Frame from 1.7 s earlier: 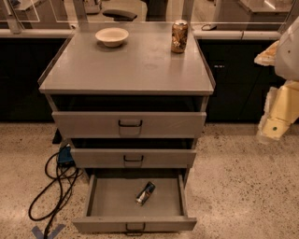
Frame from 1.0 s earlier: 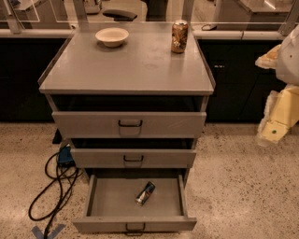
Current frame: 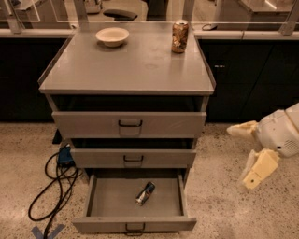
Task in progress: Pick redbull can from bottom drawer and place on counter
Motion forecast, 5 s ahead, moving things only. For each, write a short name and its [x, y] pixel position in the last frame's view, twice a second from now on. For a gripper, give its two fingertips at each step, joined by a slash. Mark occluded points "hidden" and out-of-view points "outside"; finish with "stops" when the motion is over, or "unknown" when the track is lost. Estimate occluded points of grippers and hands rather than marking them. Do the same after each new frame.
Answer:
robot gripper: [228, 130]/[243, 186] [223, 133]/[231, 187] [219, 135]/[219, 188] [216, 137]/[208, 186] [217, 136]/[196, 177] [205, 142]/[183, 195] [193, 158]/[169, 218] [185, 170]/[161, 231] [181, 169]/[161, 227] [176, 169]/[159, 222] [178, 167]/[157, 212]

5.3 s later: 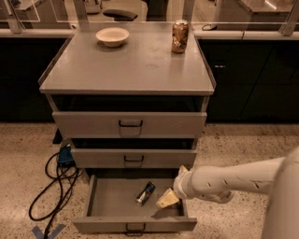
robot gripper: [182, 166]/[157, 205] [181, 167]/[157, 202] [178, 166]/[156, 199] [179, 168]/[159, 201] [182, 175]/[167, 208] [179, 186]/[168, 215] [175, 191]/[168, 218] [169, 190]/[164, 219] [168, 187]/[160, 217] [166, 183]/[156, 216] [164, 181]/[152, 213]

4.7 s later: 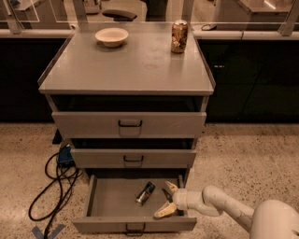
robot gripper: [166, 182]/[155, 216] [163, 180]/[150, 212] [160, 178]/[146, 209] [159, 178]/[144, 209] [154, 179]/[139, 208] [155, 180]/[137, 207] [156, 180]/[136, 205] [156, 180]/[135, 204] [155, 181]/[134, 205] [154, 181]/[134, 204] [153, 182]/[134, 203]

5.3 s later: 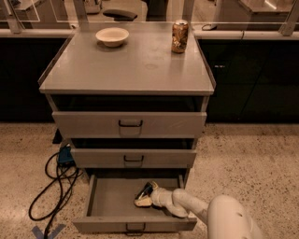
Red Bull can: [144, 193] [150, 192] [160, 190] [172, 187] [185, 183] [198, 175] [211, 169] [219, 166] [227, 163] [236, 159] [248, 152]
robot gripper: [152, 182]/[135, 203] [157, 180]/[140, 202] [166, 178]/[150, 201] [178, 175]/[162, 199] [191, 170]/[175, 196] [205, 162]/[191, 188] [217, 155]/[206, 183] [226, 151]/[213, 181] [234, 147]/[220, 179] [244, 141]/[228, 177] [257, 128]/[237, 177]

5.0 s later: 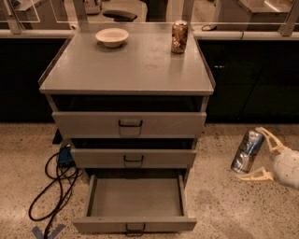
Red Bull can: [248, 152] [245, 154] [229, 131] [204, 96] [190, 67] [182, 42] [173, 17] [168, 17] [162, 17] [158, 23] [157, 41]
robot gripper: [257, 128]/[237, 177] [254, 130]/[235, 179] [236, 106]/[219, 157] [210, 70]/[196, 123] [196, 44]/[183, 96] [188, 22]/[176, 72] [179, 0]/[168, 48] [169, 0]/[168, 46] [159, 0]/[167, 44] [151, 5]/[168, 48] [147, 20]/[169, 63]

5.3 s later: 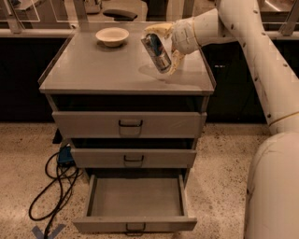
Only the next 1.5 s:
robot gripper: [144, 30]/[170, 74] [142, 29]/[165, 74] stops

